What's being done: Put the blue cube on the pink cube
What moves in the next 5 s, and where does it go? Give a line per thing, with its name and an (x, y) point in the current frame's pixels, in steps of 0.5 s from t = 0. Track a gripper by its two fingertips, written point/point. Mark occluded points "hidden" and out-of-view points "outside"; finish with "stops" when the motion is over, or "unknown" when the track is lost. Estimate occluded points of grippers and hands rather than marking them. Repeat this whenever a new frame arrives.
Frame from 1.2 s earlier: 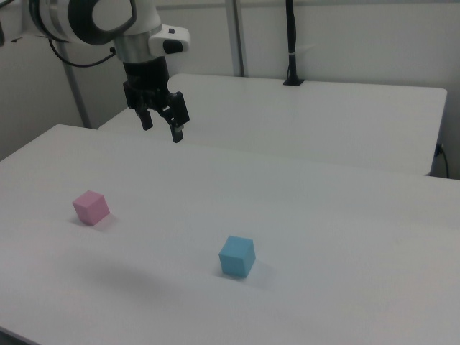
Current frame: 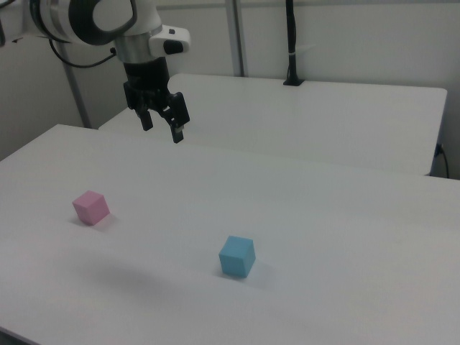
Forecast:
blue cube: (237, 257) (237, 257) (237, 257) (236, 255) (231, 251) (226, 246) (172, 216) (96, 175) (82, 180) (82, 187) (83, 189)
black robot gripper: (148, 129)/(178, 141) (151, 134)/(188, 142) (179, 174)/(216, 182) (201, 209)/(237, 216) (206, 223)/(236, 231) (210, 238)/(234, 247) (161, 214)/(180, 223) (84, 171)/(102, 180) (71, 176)/(88, 185) (72, 183)/(87, 192) (75, 171)/(91, 179)

